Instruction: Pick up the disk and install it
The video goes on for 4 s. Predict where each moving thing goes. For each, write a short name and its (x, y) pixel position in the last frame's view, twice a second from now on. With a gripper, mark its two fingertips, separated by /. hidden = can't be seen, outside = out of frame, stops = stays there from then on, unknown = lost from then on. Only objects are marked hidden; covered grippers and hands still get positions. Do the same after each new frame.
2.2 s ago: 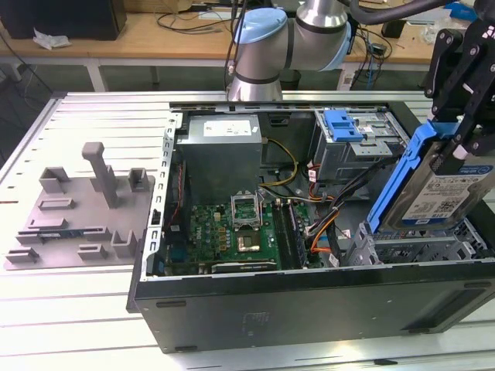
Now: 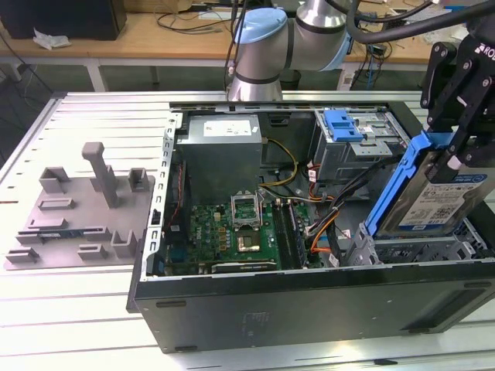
hard disk in blue caddy: (433, 189) (432, 193) (430, 197) (428, 201) (427, 205) (420, 216) (414, 227) (407, 238) (400, 249)
gripper: (423, 161)/(435, 180) (422, 164)/(433, 183) (418, 170)/(429, 189) (415, 175)/(426, 194) (414, 177)/(425, 196) (412, 181)/(423, 200) (411, 184)/(422, 202) (410, 186)/(421, 206) (408, 182)/(423, 211)

